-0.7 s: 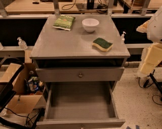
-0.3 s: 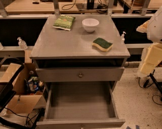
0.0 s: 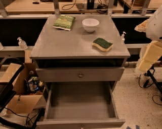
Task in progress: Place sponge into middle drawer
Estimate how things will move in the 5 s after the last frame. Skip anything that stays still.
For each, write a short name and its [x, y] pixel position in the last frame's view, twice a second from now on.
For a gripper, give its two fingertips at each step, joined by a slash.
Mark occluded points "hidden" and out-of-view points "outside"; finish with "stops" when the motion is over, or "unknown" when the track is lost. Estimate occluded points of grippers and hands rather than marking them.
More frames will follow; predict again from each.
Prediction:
green and yellow sponge: [103, 45] [103, 45] [103, 45] [103, 45] [103, 45] [103, 45] [103, 45] [103, 44] [103, 43] [102, 41] [103, 33]
robot gripper: [138, 72]/[135, 29] [128, 62]/[129, 26] [120, 55]/[126, 23] [114, 50]/[123, 21] [110, 51]/[119, 24] [105, 51]/[114, 29] [101, 50]/[110, 33] [99, 48]/[106, 38] [100, 46]/[106, 39] [99, 44]/[105, 37] [101, 37]/[106, 28]

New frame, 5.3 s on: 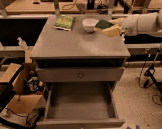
green and yellow sponge: [106, 27] [117, 32] [121, 51] [121, 76] [116, 87] [109, 90] [98, 95] [87, 99] [80, 101] [81, 103] [82, 107]
robot gripper: [103, 31]/[109, 22] [112, 38]/[119, 26] [115, 57]/[123, 45] [116, 81]/[124, 71] [112, 91]/[119, 82] [106, 95]/[112, 86] [95, 100]/[101, 91] [84, 104]/[89, 95] [78, 105]/[84, 97] [78, 106]/[84, 97] [76, 108]/[86, 96]

